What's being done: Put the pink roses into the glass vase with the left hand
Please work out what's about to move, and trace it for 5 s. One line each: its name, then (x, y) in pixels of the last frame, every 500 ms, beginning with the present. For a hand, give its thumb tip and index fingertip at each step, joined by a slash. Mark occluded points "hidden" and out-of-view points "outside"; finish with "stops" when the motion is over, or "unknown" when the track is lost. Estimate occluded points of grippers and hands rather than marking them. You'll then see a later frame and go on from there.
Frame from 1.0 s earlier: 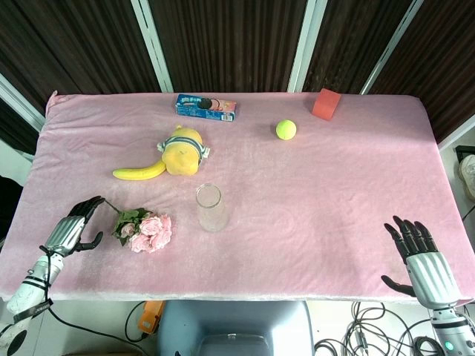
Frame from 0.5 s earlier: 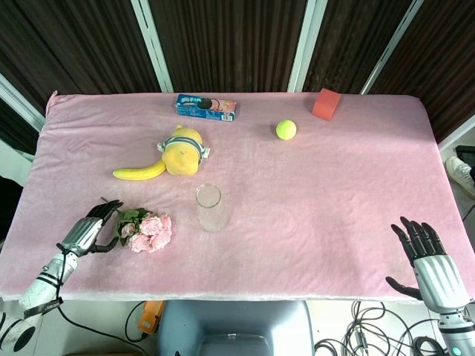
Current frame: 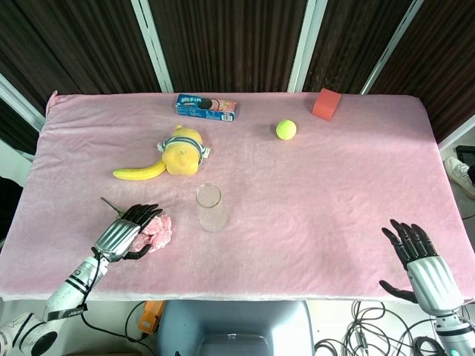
pink rose bouquet: (142, 229) (143, 229) (138, 228) (135, 218) (109, 196) (70, 178) (120, 168) (177, 159) (180, 159) (186, 174) (192, 185)
left robot hand: (149, 245)/(163, 210) (148, 251)/(163, 217) (145, 245)/(154, 219) (136, 236)/(147, 206) (103, 216)/(116, 171) (61, 195)/(76, 140) (112, 167)/(113, 136) (173, 150)/(167, 129) (177, 148)/(171, 130) (186, 165)/(178, 144) (191, 185)/(187, 156)
right robot hand: (380, 282)/(382, 228) (386, 282)/(391, 228) (386, 282)/(392, 228) (388, 282)/(395, 228) (388, 281)/(394, 227) (385, 281)/(389, 227) (386, 278)/(391, 225) stops

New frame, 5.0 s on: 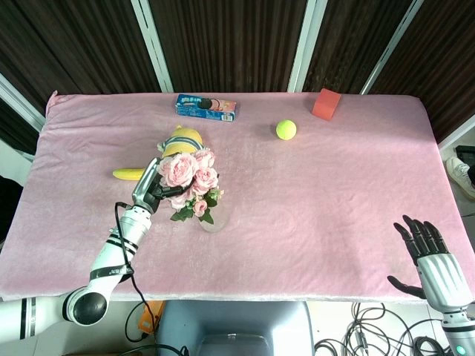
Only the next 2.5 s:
pink rose bouquet: (192, 185) (196, 187) (201, 188) stops
left robot hand: (191, 185)/(187, 156) (192, 192)/(187, 149) (198, 193)/(189, 143) (200, 190)/(190, 140) (187, 168)/(194, 146) (149, 152)/(154, 131)

